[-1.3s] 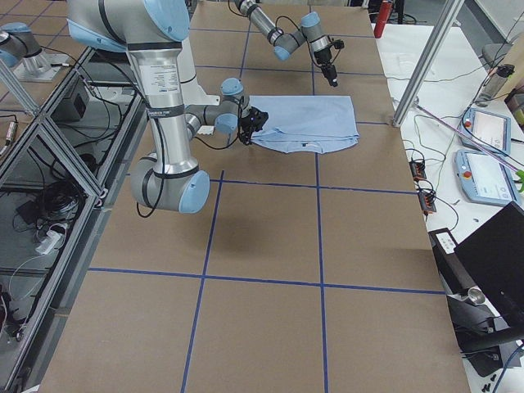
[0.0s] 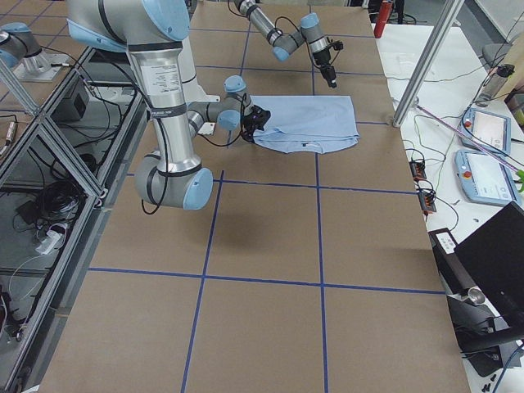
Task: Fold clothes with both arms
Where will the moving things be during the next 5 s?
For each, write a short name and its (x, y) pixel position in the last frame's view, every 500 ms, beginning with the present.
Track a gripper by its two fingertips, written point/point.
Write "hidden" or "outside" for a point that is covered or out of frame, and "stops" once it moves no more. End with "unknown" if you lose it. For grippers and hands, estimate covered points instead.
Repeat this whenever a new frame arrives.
robot's left gripper: (331, 86)/(334, 87) (331, 87)/(334, 88) (331, 87)/(334, 88) (320, 89)/(324, 89) (277, 91)/(282, 90) (254, 96)/(259, 97) (250, 94)/(255, 96) (248, 95)/(253, 98) (246, 96)/(251, 99) stops
robot's right gripper: (262, 131)/(253, 142) (261, 134)/(254, 143) (259, 137)/(258, 137) (257, 133)/(257, 134) (257, 131)/(256, 132) stops

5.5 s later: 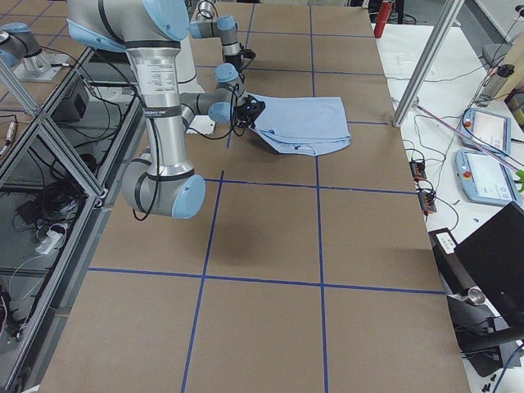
light blue shirt: (298, 124) (294, 119) (291, 115) (294, 116) (297, 117) (300, 118) (303, 119) stops
robot's left gripper: (237, 92)/(237, 92) (228, 74)/(228, 74) (254, 63)/(254, 63) (282, 69)/(282, 69) (298, 69)/(298, 69) (305, 68)/(305, 68) (319, 73)/(319, 74) (332, 69)/(336, 71) (329, 54)/(331, 57) (328, 15)/(325, 21) outside
robot's right gripper: (253, 126)/(253, 127) (253, 111)/(253, 111) (288, 106)/(288, 106) (308, 112)/(307, 112) (318, 110)/(317, 111) (325, 108)/(324, 109) (334, 116)/(333, 117) (358, 109)/(351, 121) (371, 134)/(365, 152) (378, 189)/(379, 212) (343, 222)/(344, 249)

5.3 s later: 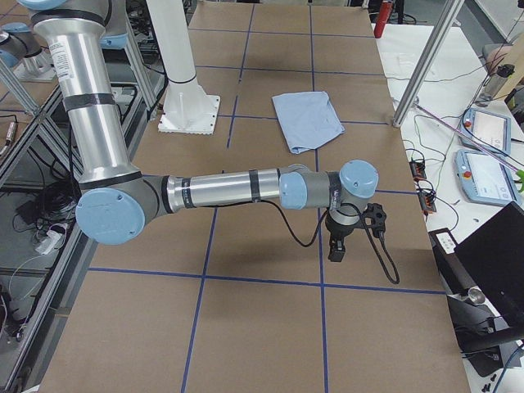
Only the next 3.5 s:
robot's right gripper: (331, 230)/(332, 257) (329, 230)/(331, 258) (327, 229)/(328, 256) (325, 230)/(326, 257) (324, 231)/(325, 258) (324, 231)/(325, 258) (322, 229)/(323, 256) (311, 229)/(312, 256)

